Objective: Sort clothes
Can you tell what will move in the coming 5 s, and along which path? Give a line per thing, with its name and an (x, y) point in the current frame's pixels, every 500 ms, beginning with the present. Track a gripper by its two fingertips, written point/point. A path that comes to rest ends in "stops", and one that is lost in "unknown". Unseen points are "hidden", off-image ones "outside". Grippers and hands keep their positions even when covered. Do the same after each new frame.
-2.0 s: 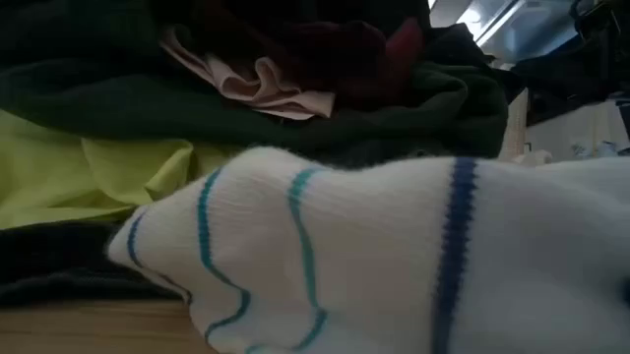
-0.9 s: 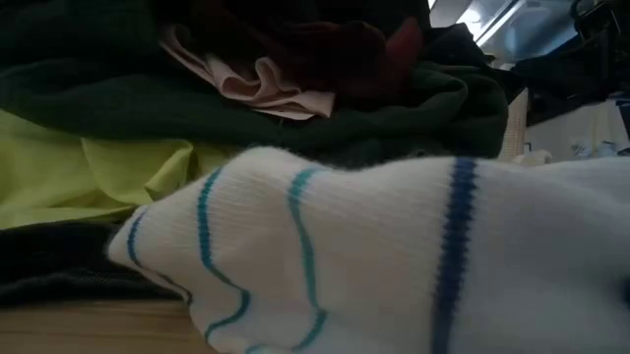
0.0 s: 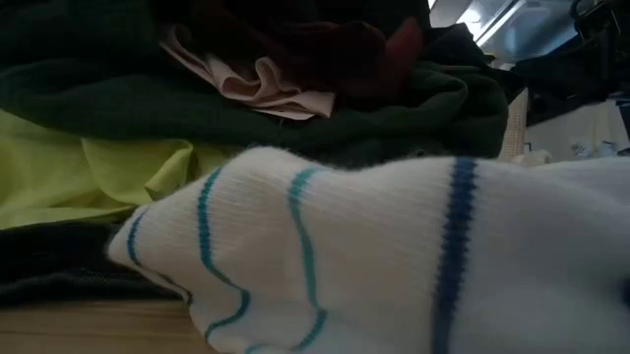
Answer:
robot's left gripper: (172, 103)/(167, 97) (172, 103)/(167, 97) (173, 105)/(169, 94) (170, 73)/(166, 60) outside outside outside outside outside outside (228, 0)/outside

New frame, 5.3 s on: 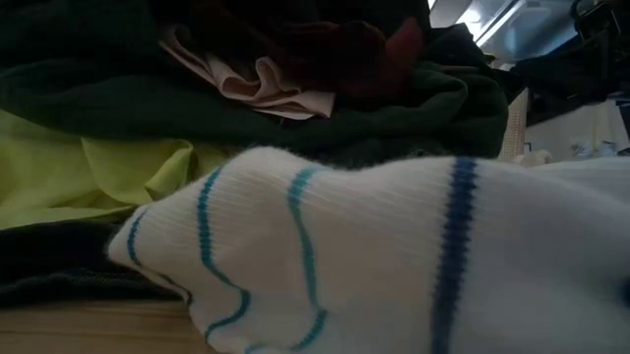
pale pink garment: (248, 75) (250, 74) (264, 75) (283, 72) stops
maroon garment: (317, 47) (319, 47) (330, 49) (346, 49) stops
dark navy garment: (295, 12) (297, 12) (295, 13) (284, 13) (272, 9) (249, 8) (231, 8) stops
dark green garment: (236, 94) (237, 94) (246, 95) (261, 93) stops
robot's left gripper: outside (208, 33)/(187, 24) (256, 76)/(242, 83) (266, 122)/(265, 123) outside outside outside outside outside outside (231, 16)/(226, 6)

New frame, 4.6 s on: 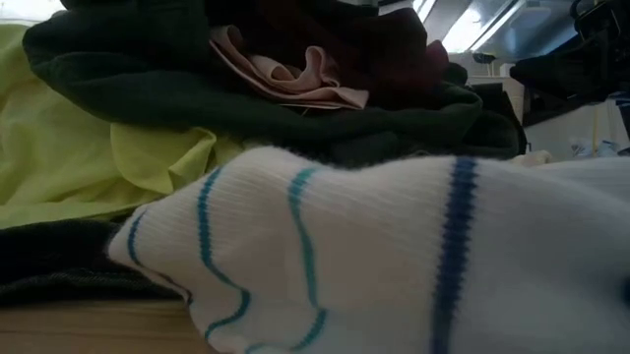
pale pink garment: (285, 72) (287, 72) (288, 72) (300, 79) (307, 85) stops
maroon garment: (346, 49) (347, 49) (348, 49) (357, 55) (368, 62) stops
dark navy garment: (231, 8) (231, 8) (231, 8) (225, 13) (248, 17) (278, 19) (295, 20) (295, 20) (295, 20) (295, 20) (275, 16)
dark green garment: (262, 93) (263, 94) (264, 94) (273, 99) stops
robot's left gripper: outside (232, 26)/(228, 14) (266, 79)/(257, 74) (300, 143)/(295, 152) (332, 104)/(332, 104) outside outside outside outside outside outside
robot's right gripper: (515, 71)/(508, 76) (515, 71)/(508, 76) (515, 71)/(508, 76) (515, 71)/(508, 76) (515, 71)/(508, 76) (521, 56)/(513, 62) (524, 17)/(516, 26) outside outside/(434, 15) outside/(390, 35) outside

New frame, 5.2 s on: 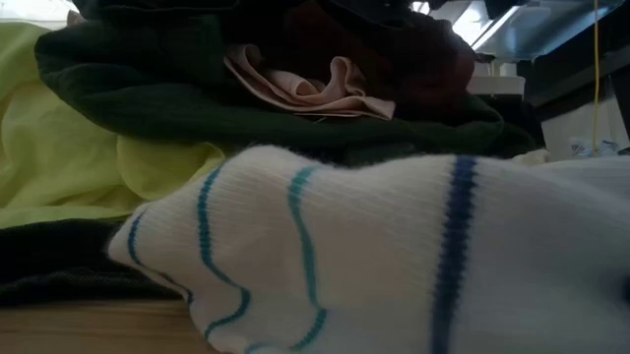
dark navy garment: (261, 14) (256, 13) (252, 12) (251, 12) (251, 12) (251, 12) (260, 12) (291, 11) (321, 10) (307, 10) (291, 4)
robot's left gripper: outside outside (285, 20)/(273, 3) (290, 59)/(277, 48) outside (312, 38)/(301, 41) (312, 91)/(311, 99) (319, 54)/(319, 54) outside outside outside
robot's right gripper: outside outside outside outside/(305, 3) outside/(311, 4) outside/(328, 24) outside/(321, 35) outside outside outside outside

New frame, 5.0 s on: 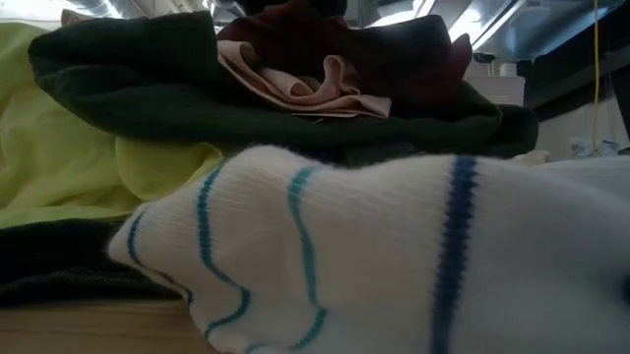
pale pink garment: (299, 83) (299, 83) (299, 83) (299, 83) (299, 83) (300, 85) (296, 83) (286, 76) (298, 77) (307, 67) (275, 38)
maroon garment: (358, 55) (358, 55) (358, 55) (358, 55) (358, 55) (360, 58) (364, 62) (364, 61) (368, 60) (383, 41) hidden
robot's left gripper: outside outside (325, 41)/(329, 42) outside (216, 19)/(208, 2) (218, 76)/(199, 64) (239, 85)/(212, 80) (258, 35)/(233, 27) (287, 62)/(257, 54) (297, 98)/(296, 98) outside
robot's right gripper: outside outside (450, 1)/(448, 25) outside/(438, 14) outside/(400, 17) (384, 40)/(377, 49) (368, 23)/(368, 48) (362, 12)/(368, 47) (351, 5)/(359, 44) (354, 10)/(361, 46) outside

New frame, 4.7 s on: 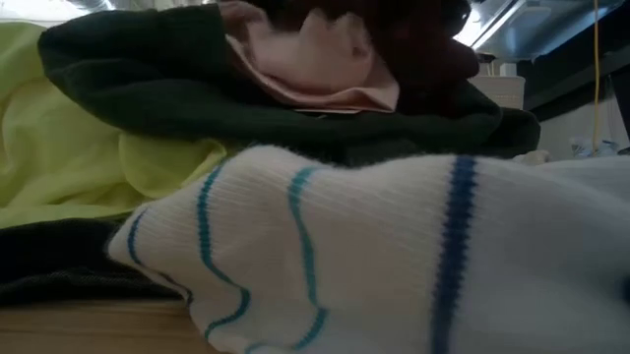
pale pink garment: (307, 59) (254, 24) (235, 23) (212, 22) (192, 24) (192, 24) (192, 24) (192, 24) (195, 24) (209, 26) (229, 28)
maroon garment: (390, 29) hidden hidden (274, 24) (270, 41) (272, 42) (273, 43) (275, 43) (279, 40) (296, 30) (318, 24)
robot's left gripper: (305, 30)/(304, 30) outside outside outside (259, 14)/(257, 13) outside outside outside (294, 20)/(279, 18) outside outside
robot's right gripper: outside/(369, 33) outside outside outside outside outside outside outside outside outside outside

